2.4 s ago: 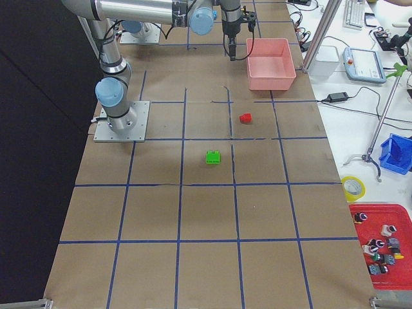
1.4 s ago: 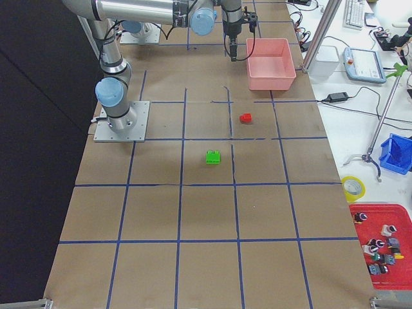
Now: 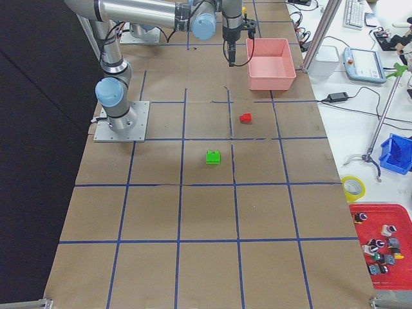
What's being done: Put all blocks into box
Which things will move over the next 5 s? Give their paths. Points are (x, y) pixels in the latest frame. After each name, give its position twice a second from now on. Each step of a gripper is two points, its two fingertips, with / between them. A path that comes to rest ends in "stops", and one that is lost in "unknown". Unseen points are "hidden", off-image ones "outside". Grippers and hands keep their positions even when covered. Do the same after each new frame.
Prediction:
green block: (213, 157) (213, 157) (213, 157) (213, 157) (213, 157) (213, 157) (212, 157) (211, 158) (210, 158) (214, 150) (227, 125)
robot's left gripper: outside outside outside (212, 3)/(210, 9) (213, 10)/(212, 16) (213, 15)/(211, 20) (213, 16)/(212, 22) (213, 17)/(212, 21) (217, 4)/(216, 9) outside outside
robot's right gripper: (231, 54)/(232, 67) (232, 70)/(234, 83) (226, 112)/(227, 128) (222, 133)/(224, 149) (219, 140)/(220, 155) (217, 145)/(218, 161) (215, 149)/(216, 165) (215, 150)/(216, 166) (213, 156)/(214, 164) (216, 149)/(216, 150) (234, 122)/(234, 123)

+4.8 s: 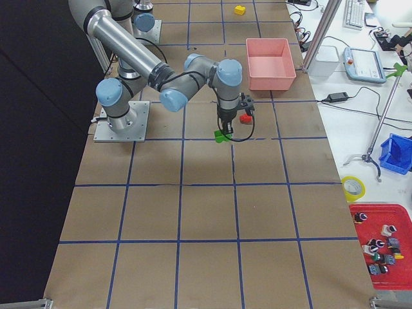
green block: (223, 136) (236, 105) (248, 74) (260, 51) (266, 54) (272, 57) stops
blue block: hidden hidden hidden hidden hidden (256, 12) (258, 31) (259, 50) (260, 61) stops
robot's left gripper: outside outside outside outside/(255, 2) (255, 1)/(257, 6) (261, 12)/(264, 17) (266, 33)/(269, 39) (267, 43)/(271, 50) (269, 30)/(274, 38) outside/(266, 6) outside
robot's right gripper: (225, 136)/(225, 137) (249, 89)/(250, 90) (254, 52)/(255, 53) (263, 41)/(265, 42) (261, 38)/(271, 47) (264, 60)/(278, 70) (264, 79)/(274, 91) (257, 96)/(261, 109) (246, 109)/(250, 122) (246, 113)/(249, 125) (247, 117)/(248, 123)

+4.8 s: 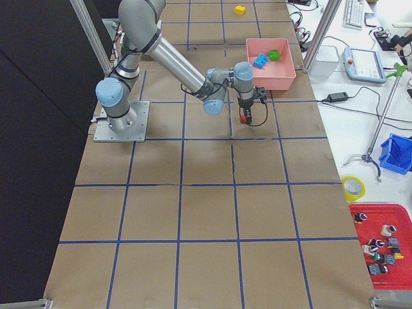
red block: (245, 118) (252, 98) (258, 78) (264, 64) (268, 68) (272, 71) stops
robot's left gripper: outside outside outside outside (245, 2)/(239, 7) (244, 8)/(238, 14) (242, 10)/(237, 16) (242, 12)/(238, 16) outside/(240, 4) outside outside
robot's right gripper: (247, 115)/(249, 124) (249, 116)/(250, 121) (256, 101)/(258, 106) (265, 54)/(269, 59) (270, 42)/(277, 47) (261, 42)/(273, 52) (241, 46)/(251, 59) (221, 36)/(227, 49) (202, 39)/(203, 52) (199, 42)/(199, 55) (199, 42)/(199, 55)

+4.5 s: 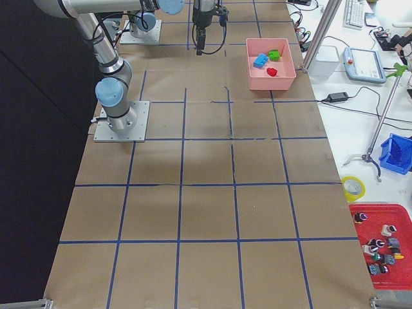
yellow block: hidden hidden hidden (268, 31) (270, 42) (273, 54) (275, 64) stops
robot's left gripper: outside outside (261, 12)/(264, 17) (267, 38)/(270, 43) (267, 44)/(271, 50) (267, 28)/(272, 36) outside/(253, 8) outside outside stops
robot's right gripper: (199, 42)/(199, 55) (199, 42)/(199, 55) (200, 41)/(200, 54) (204, 45)/(204, 57) (210, 50)/(211, 63) (210, 50)/(211, 63) (210, 50)/(211, 63) (211, 50)/(212, 63) (211, 50)/(212, 63) (211, 49)/(212, 62) (214, 49)/(215, 62)

